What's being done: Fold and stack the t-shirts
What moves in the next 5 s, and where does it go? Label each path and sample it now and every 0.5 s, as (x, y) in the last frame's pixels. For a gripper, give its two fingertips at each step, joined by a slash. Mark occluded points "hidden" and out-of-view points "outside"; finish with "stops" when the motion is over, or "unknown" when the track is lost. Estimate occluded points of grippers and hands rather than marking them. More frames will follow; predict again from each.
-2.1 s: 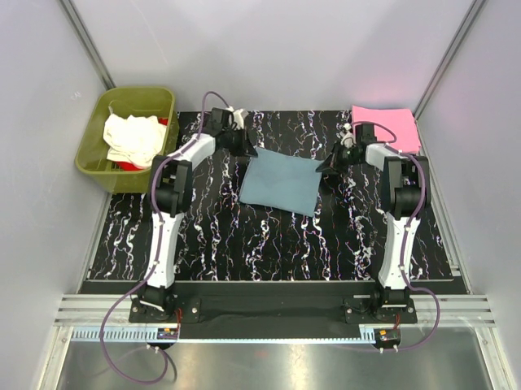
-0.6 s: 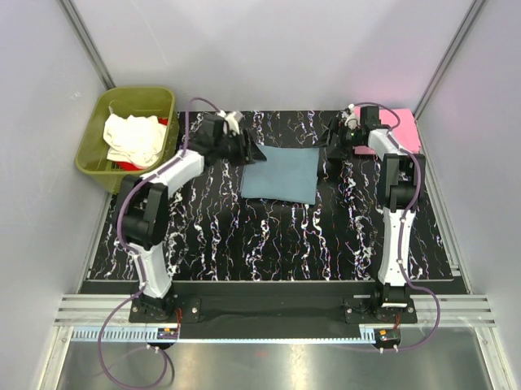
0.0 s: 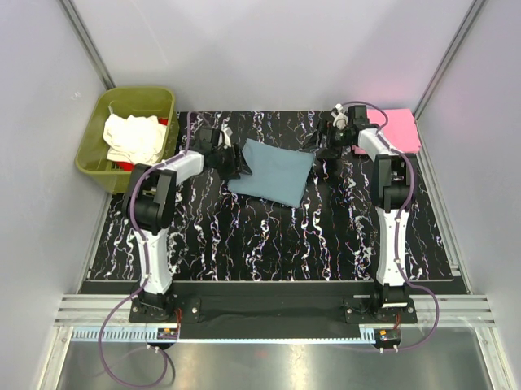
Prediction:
folded blue-grey t-shirt: (272, 172) (268, 172) (268, 171) (268, 171) (268, 171) (268, 171) (268, 171) (282, 170) (294, 168) (298, 166) (307, 164)
robot's left gripper: (239, 177)/(250, 173) (235, 171)/(246, 167) (235, 171)/(246, 167) (235, 171)/(246, 167) (236, 170)/(247, 166) (237, 170)/(247, 166) (237, 170)/(247, 165) (228, 164)/(240, 159) (235, 182)/(247, 179) stops
robot's right gripper: (303, 150)/(317, 157) (297, 151)/(310, 160) (294, 152)/(308, 162) (297, 157)/(309, 166) (296, 155)/(308, 165) (296, 157)/(308, 166) (301, 168)/(303, 169) (310, 168)/(310, 168) (330, 151)/(330, 151) (328, 148)/(328, 148) (331, 146)/(331, 146)

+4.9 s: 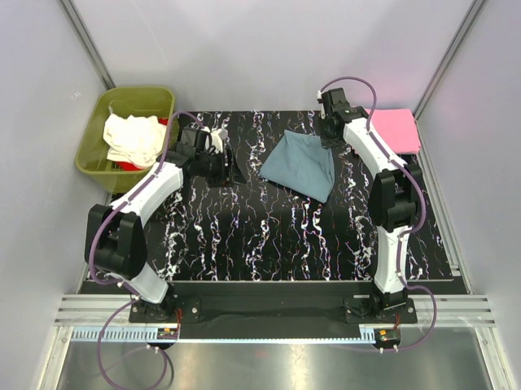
folded blue-grey t-shirt: (300, 165) (327, 160) (360, 136) (366, 137) (378, 129) (380, 127) (382, 126) (385, 125) stops
robot's left gripper: (233, 185)/(246, 182) (234, 185)/(246, 183) (235, 185)/(247, 183) (238, 185)/(249, 183) (239, 184)/(251, 181) (240, 184)/(251, 182) (240, 184)/(252, 181) (242, 186)/(253, 184) (245, 189)/(255, 186) (239, 159)/(252, 161) (226, 160)/(244, 163)
robot's right gripper: (328, 147)/(328, 147) (353, 138)/(353, 138) (378, 112)/(378, 112) (387, 115)/(387, 115) (403, 100)/(403, 100) (405, 104)/(405, 104) (411, 95)/(411, 95) (416, 97)/(416, 97) (409, 87)/(430, 82) (377, 83)/(405, 88) (346, 153)/(367, 165)

